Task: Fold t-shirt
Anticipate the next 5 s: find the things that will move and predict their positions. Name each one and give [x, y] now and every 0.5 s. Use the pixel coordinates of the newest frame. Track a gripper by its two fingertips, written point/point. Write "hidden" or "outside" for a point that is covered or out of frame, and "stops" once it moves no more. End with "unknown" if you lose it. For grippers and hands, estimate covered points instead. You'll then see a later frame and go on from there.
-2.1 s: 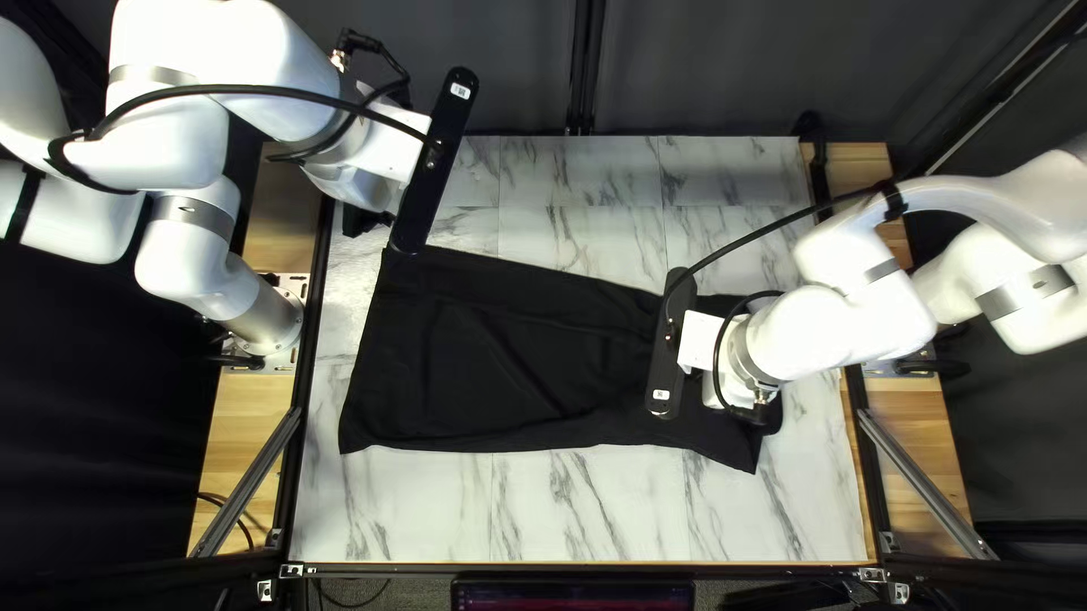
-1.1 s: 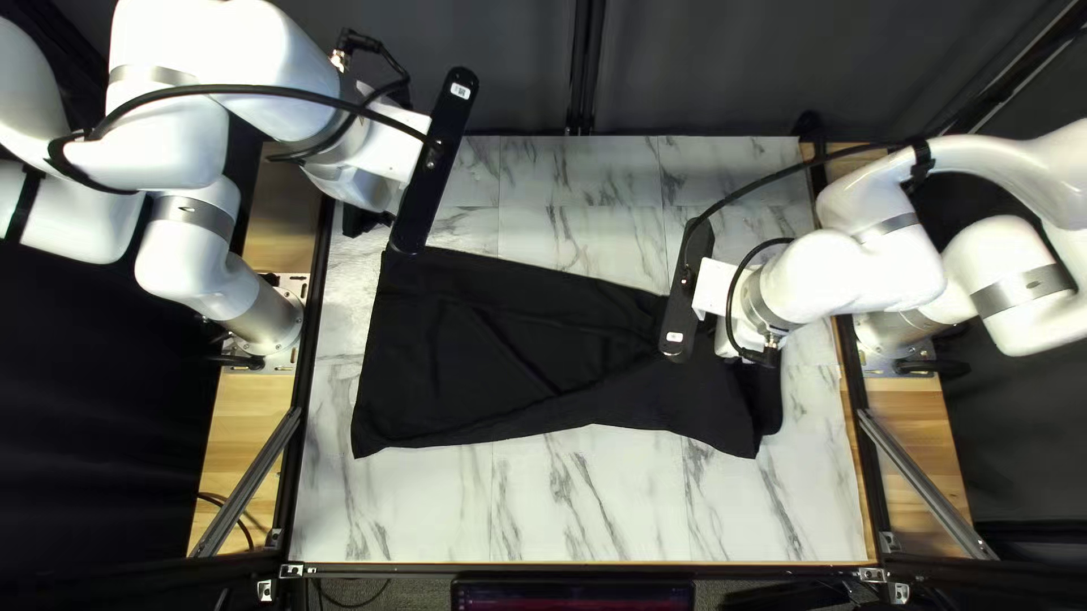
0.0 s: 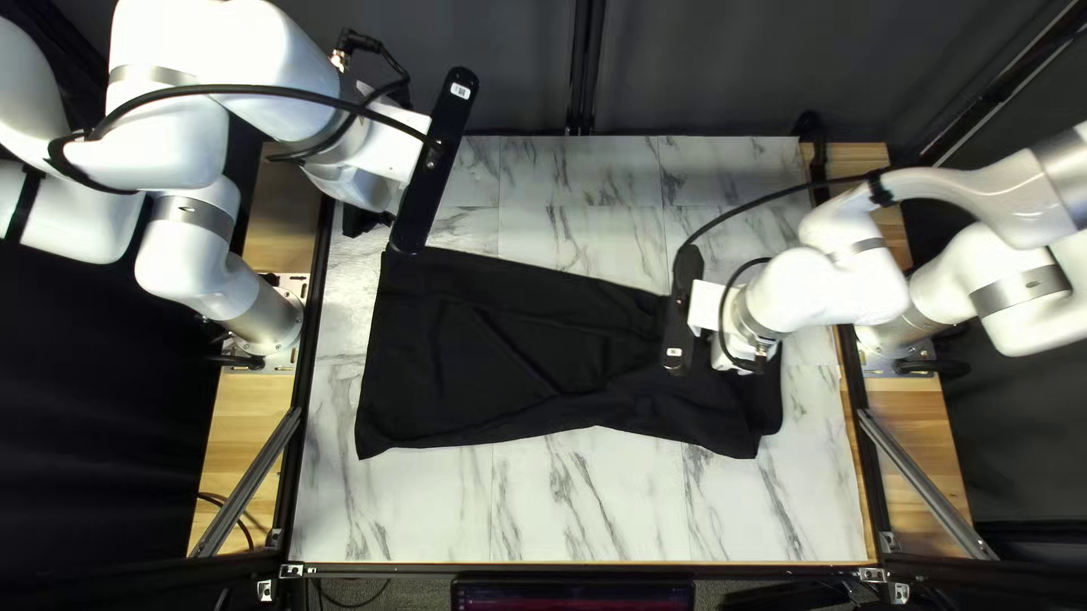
right gripper: [708, 358]/[710, 348] [711, 382]/[711, 348] [703, 390]/[699, 339] [672, 358]/[658, 311] [691, 363]/[678, 317] [722, 364]/[716, 316] [734, 363]/[732, 315] [717, 356]/[718, 311] [710, 347]/[712, 320] [705, 358]/[706, 347] [701, 395]/[701, 379]

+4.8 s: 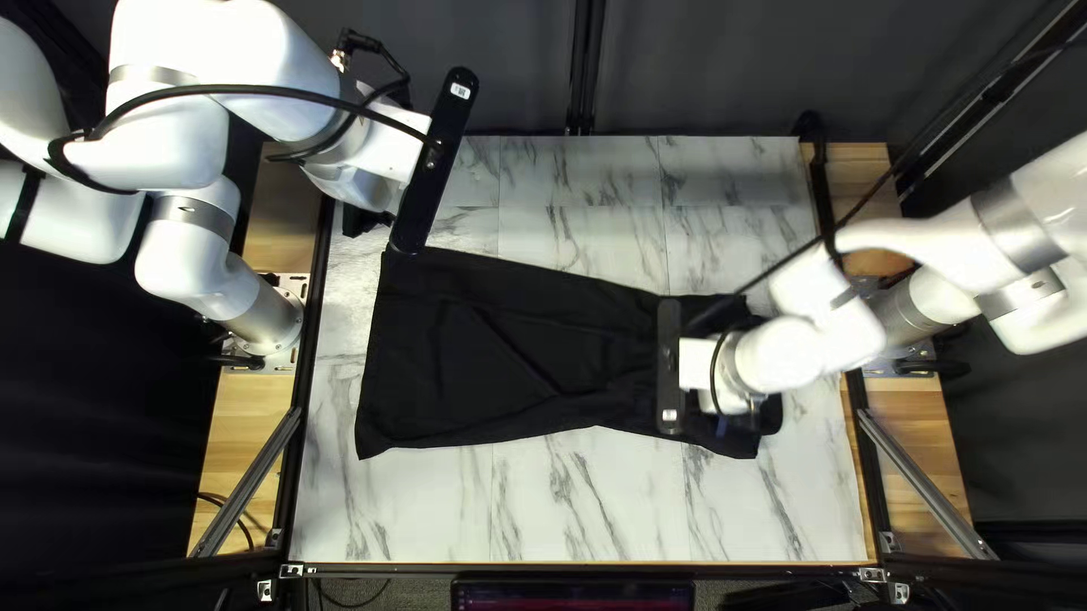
right gripper: [700, 394]/[700, 382] [705, 397]/[705, 373] [723, 388]/[723, 353] [717, 375]/[717, 353] [715, 363]/[714, 342] [715, 351]/[712, 325] [715, 348]/[710, 315] [714, 354]/[706, 313] [709, 352]/[703, 324] [702, 361]/[703, 335] [690, 385]/[706, 357]

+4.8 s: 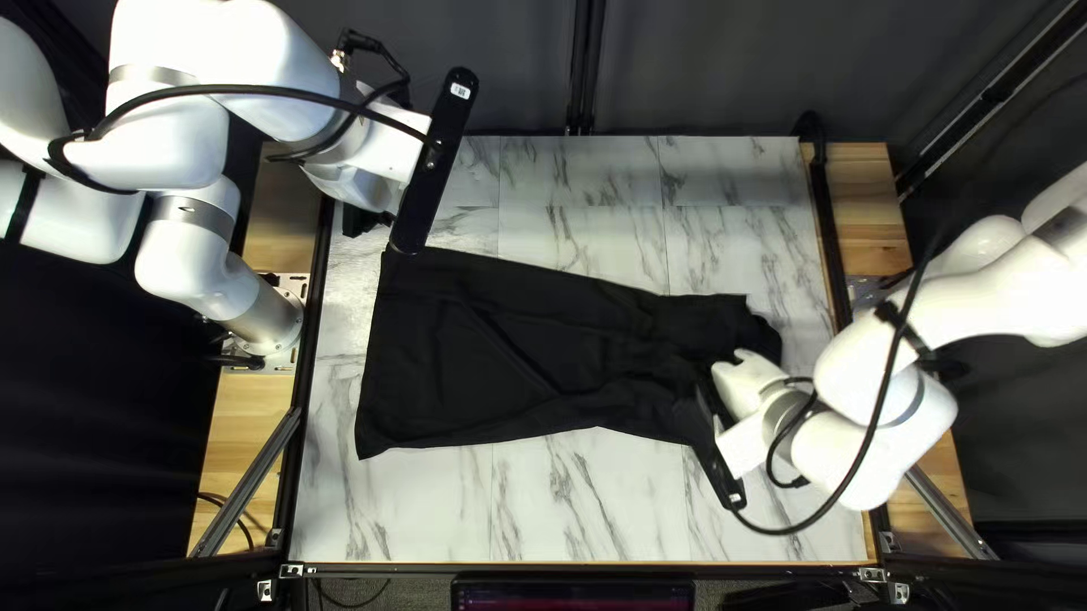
left gripper: [352, 234]/[394, 221] [352, 234]/[394, 221] [352, 234]/[394, 221] [352, 234]/[394, 221] [352, 234]/[394, 221] [382, 278]/[413, 251] [413, 321]/[432, 281] [444, 365]/[451, 311] [431, 411]/[427, 360] [420, 440]/[410, 393] [418, 436]/[409, 394]
right gripper: [693, 380]/[707, 350] [685, 394]/[706, 370] [700, 358]/[730, 328] [765, 247]/[789, 199] [805, 216]/[822, 163] stops

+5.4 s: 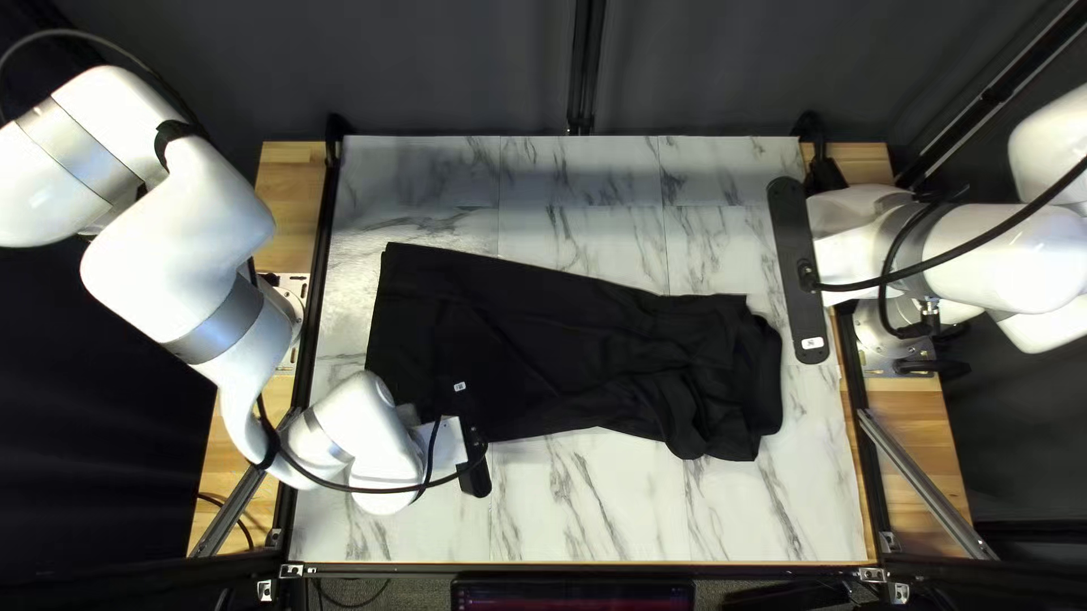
left gripper: [416, 433]/[408, 395] [415, 412]/[409, 376] [419, 432]/[409, 386] [420, 437]/[410, 392] [421, 434]/[411, 389] [421, 431]/[412, 393] [420, 428]/[413, 399] [419, 423]/[415, 406] [418, 412]/[417, 405] [424, 382]/[422, 375] [432, 357]/[430, 350]

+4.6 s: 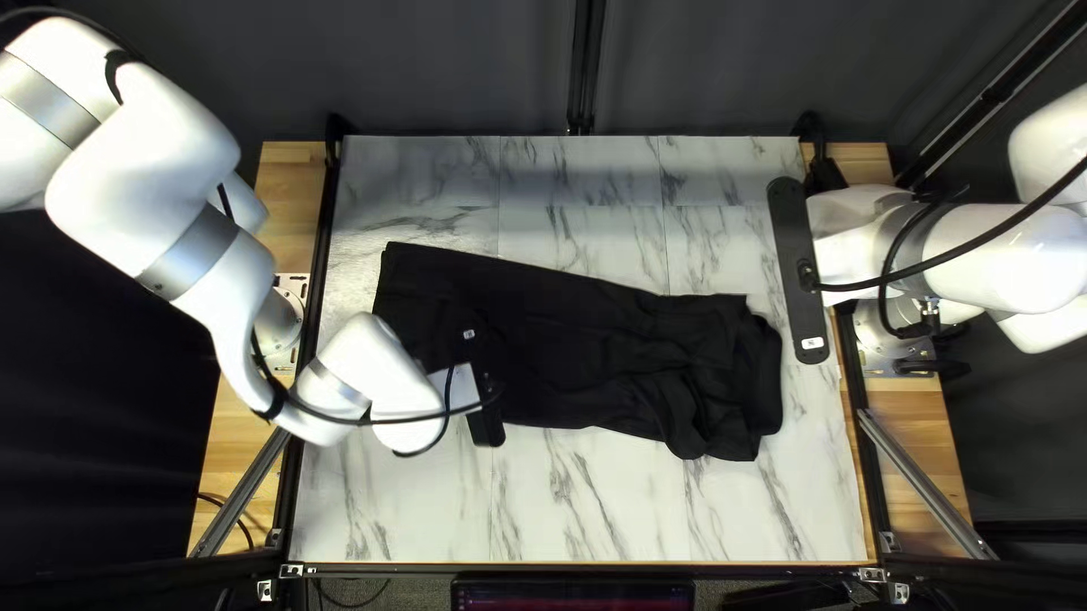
left gripper: [425, 378]/[423, 372] [433, 354]/[431, 347] [447, 341]/[445, 334] [436, 328]/[434, 321] [440, 322]/[439, 315] [434, 315]/[433, 308] [427, 319]/[425, 313] [418, 325]/[413, 304] [421, 316]/[413, 272] [468, 350]/[465, 299] [497, 392]/[501, 340]

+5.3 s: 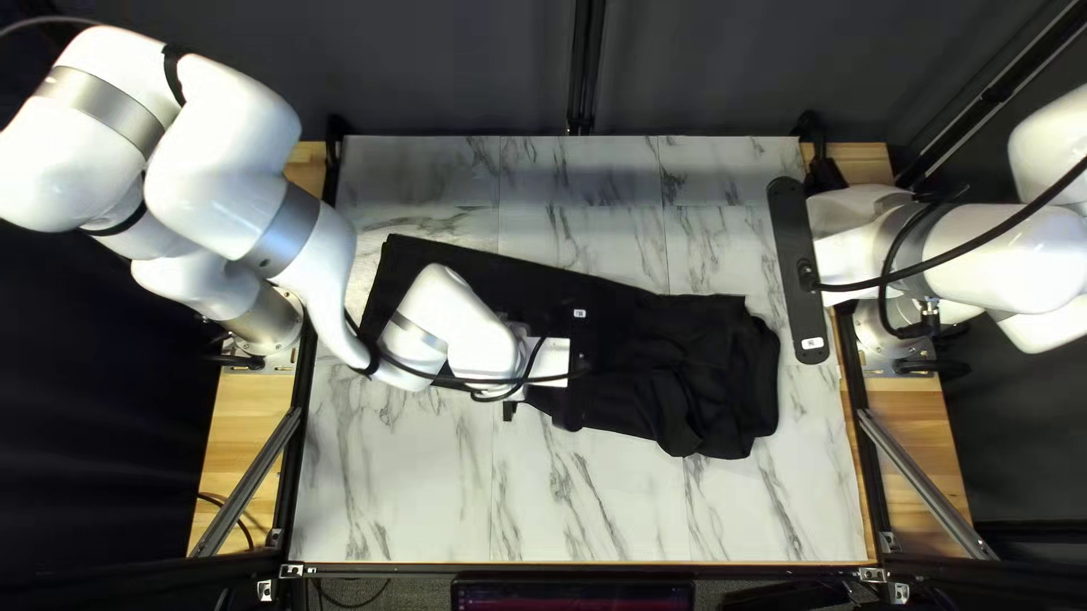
left gripper: [513, 416]/[521, 363] [527, 403]/[528, 356] [531, 386]/[530, 357] [531, 372]/[531, 365] [542, 352]/[542, 341] [535, 346]/[535, 318] [465, 358]/[464, 307] [437, 347]/[434, 297] [431, 332]/[430, 285] [429, 312]/[429, 266] [428, 311]/[428, 266]

